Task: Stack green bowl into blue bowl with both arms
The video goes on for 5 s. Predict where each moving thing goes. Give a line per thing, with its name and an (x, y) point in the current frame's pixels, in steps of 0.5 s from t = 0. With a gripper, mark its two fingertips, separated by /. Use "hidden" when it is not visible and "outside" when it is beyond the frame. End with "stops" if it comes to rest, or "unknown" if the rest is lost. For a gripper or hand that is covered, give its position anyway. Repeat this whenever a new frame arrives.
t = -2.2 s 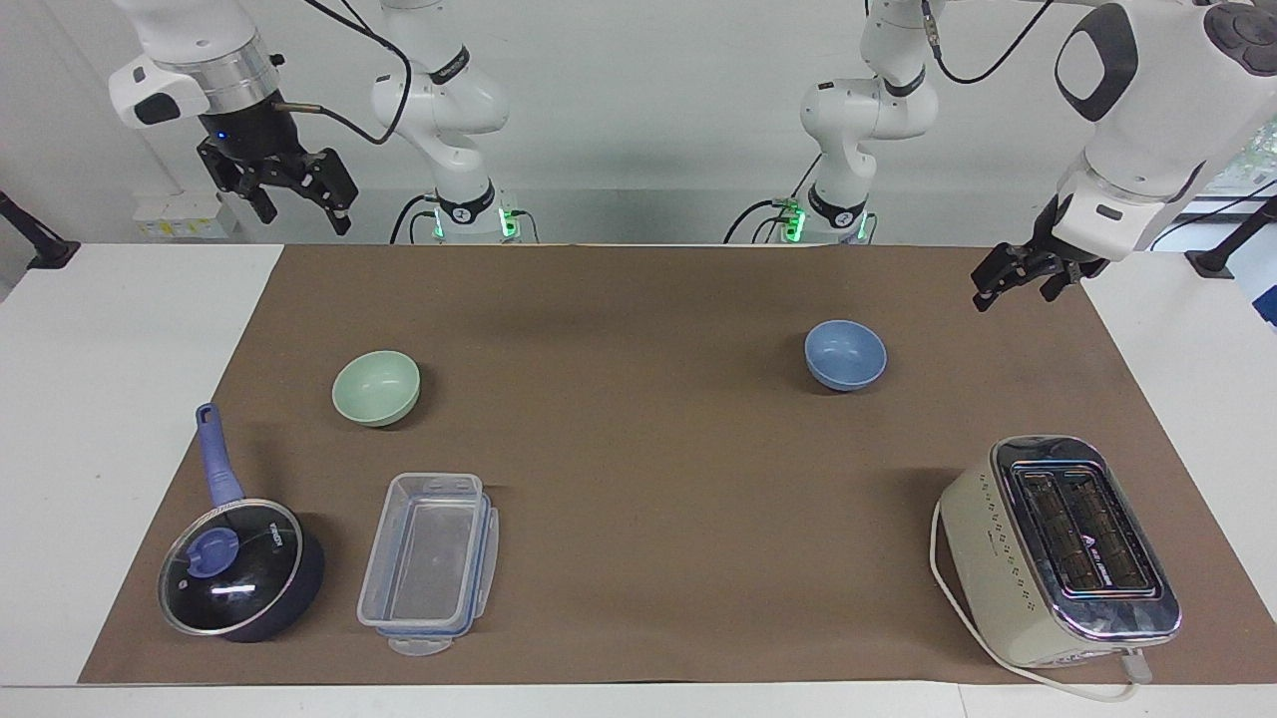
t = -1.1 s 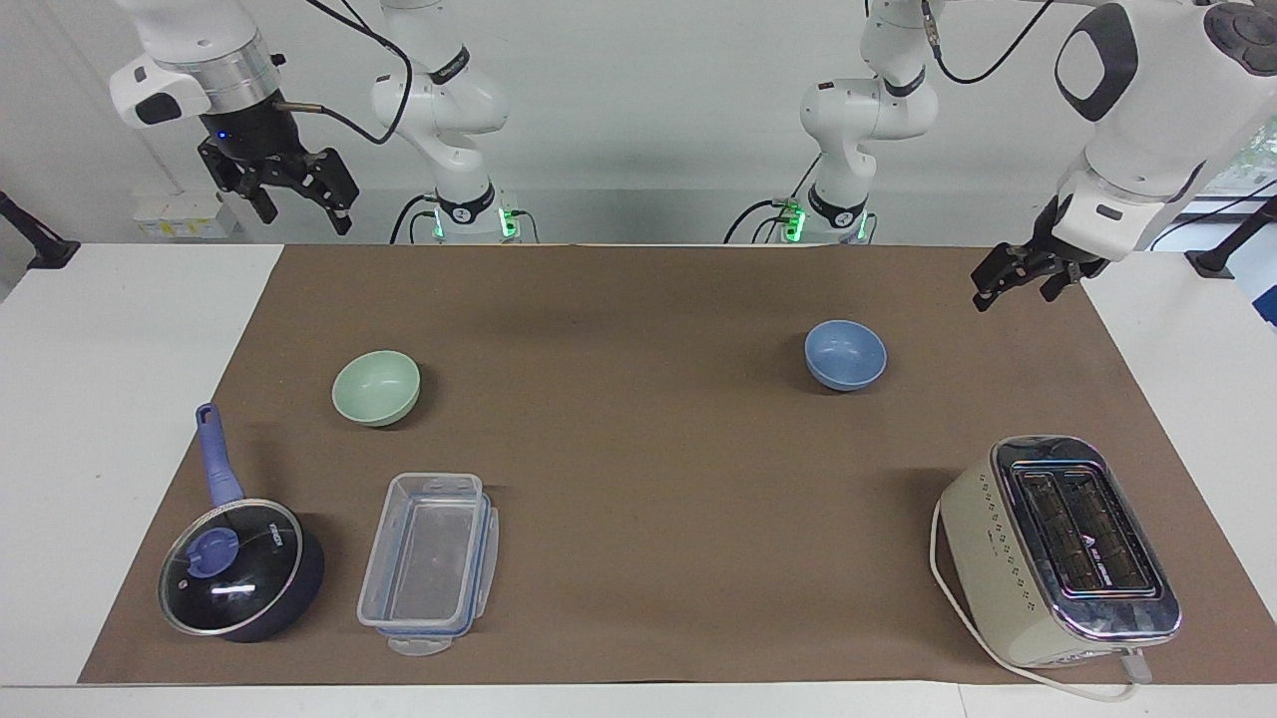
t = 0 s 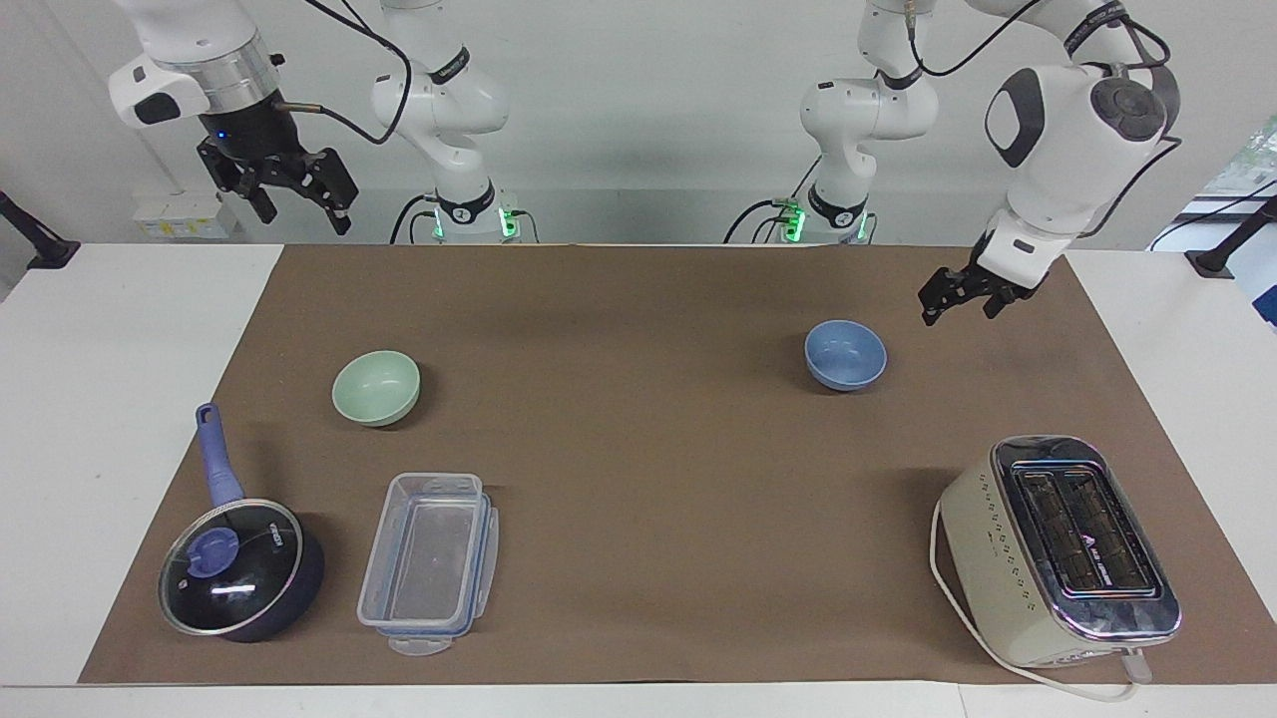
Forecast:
blue bowl: (846, 355) (846, 355) (846, 355) (843, 355) (830, 356) (817, 350) (782, 337) (698, 335) (673, 342) stops
robot's left gripper: (919, 326)/(974, 318) (872, 351)/(922, 346) (845, 351)/(892, 347) (841, 351)/(885, 348) (854, 354)/(858, 354) (860, 350)/(862, 349) (800, 340)/(803, 340) (719, 340)/(721, 340) (696, 345)/(711, 344) (710, 361)/(757, 355) (804, 370)/(855, 367)

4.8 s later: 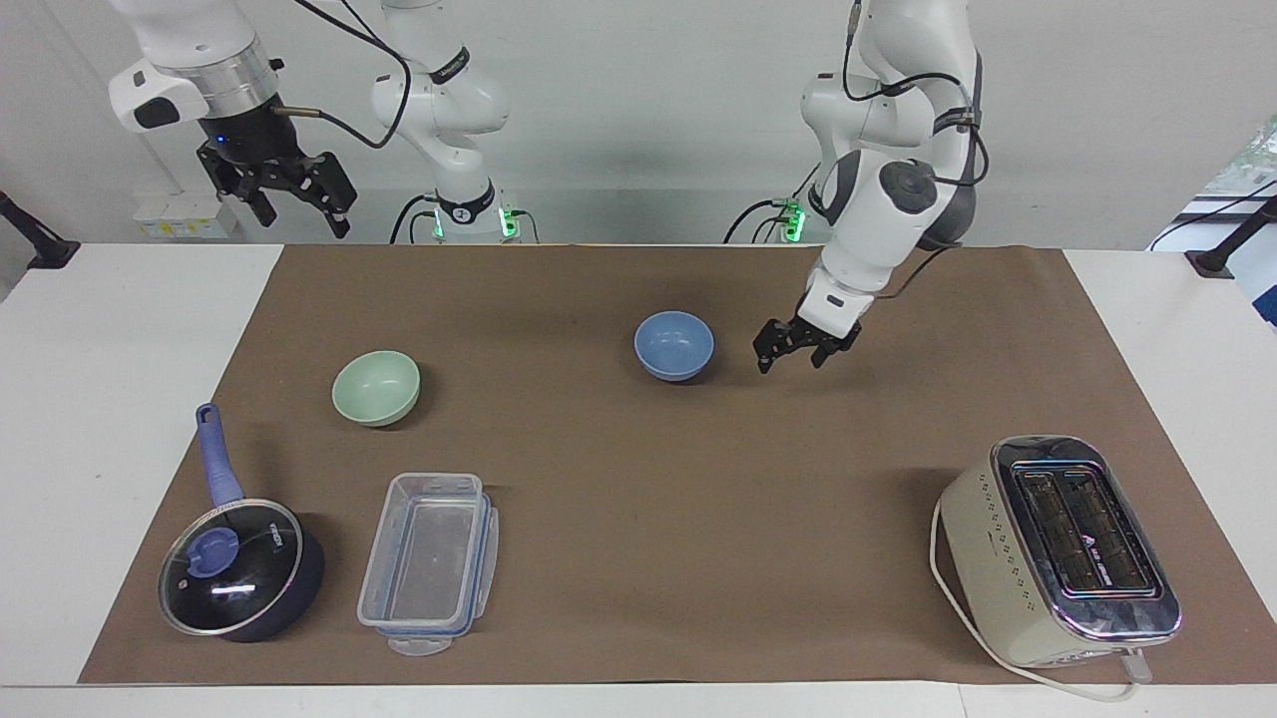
robot's left gripper: (761, 373)/(810, 367) (883, 351)/(941, 351) (959, 289)/(1028, 287) (964, 283)/(1034, 281) stops
robot's right gripper: (272, 220)/(341, 232) (265, 236)/(332, 248) (244, 296)/(307, 306) (261, 345)/(318, 353) (290, 375)/(343, 381) (305, 386)/(357, 391) (314, 385)/(366, 388) (331, 389)/(361, 389) (350, 390)/(352, 390) (348, 383)/(351, 383) (374, 369)/(376, 369)

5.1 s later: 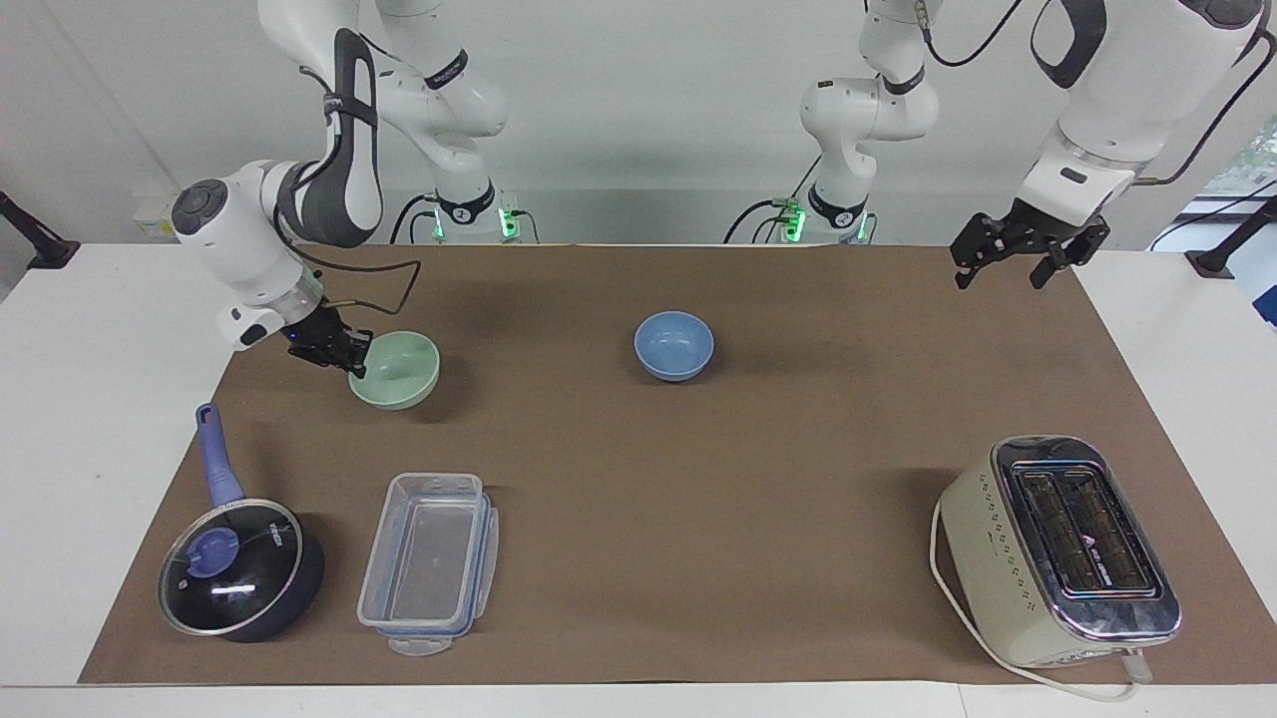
green bowl: (393, 371) (518, 334) (609, 322) (658, 320) (671, 321) (674, 328) stops
robot's right gripper: (385, 365)/(387, 364) (478, 341)/(481, 341) (568, 326)/(571, 326) (625, 323)/(627, 323) (629, 325)/(632, 325) (635, 330)/(638, 330) (629, 332)/(644, 332) (613, 329)/(661, 328) (585, 326)/(638, 327) (473, 324)/(528, 330) (347, 304)/(405, 312)

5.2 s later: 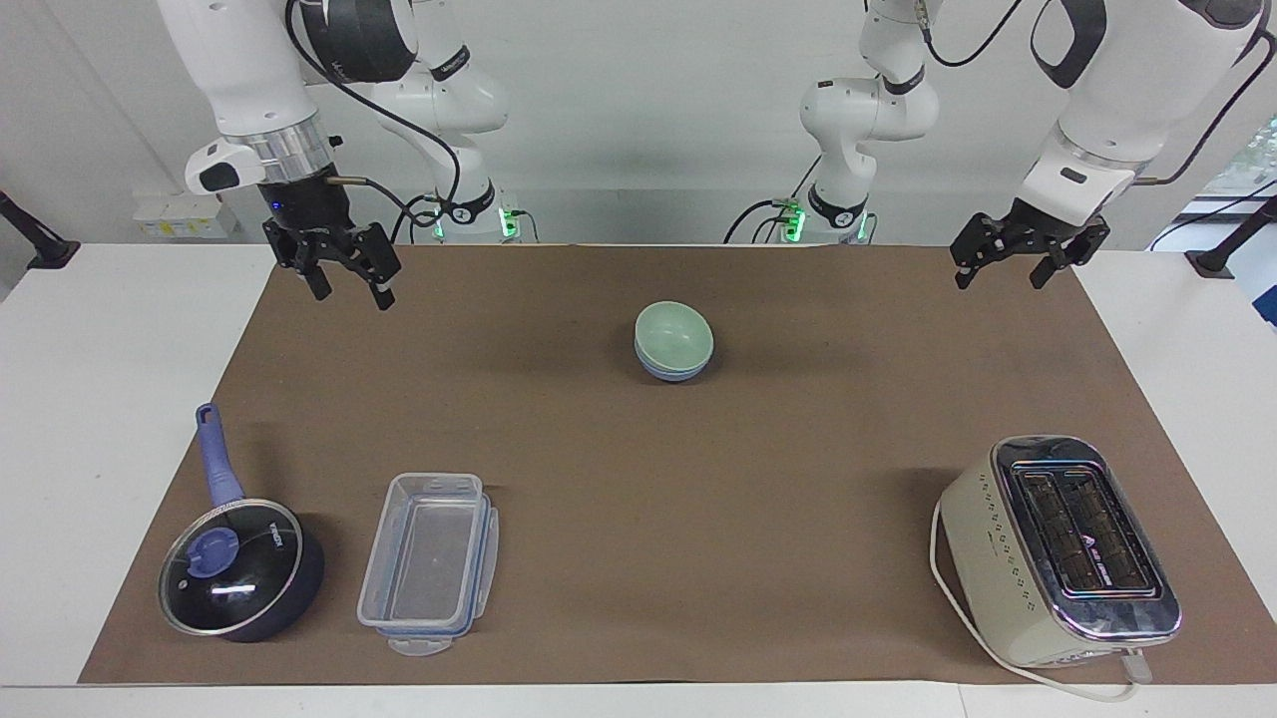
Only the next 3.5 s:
robot's right gripper: (324, 295)/(384, 305) (270, 228)/(338, 240) (271, 191)/(340, 203) (267, 187)/(337, 200) (268, 187)/(338, 199) (270, 189)/(341, 200) (285, 215)/(353, 225) (285, 212)/(354, 223)

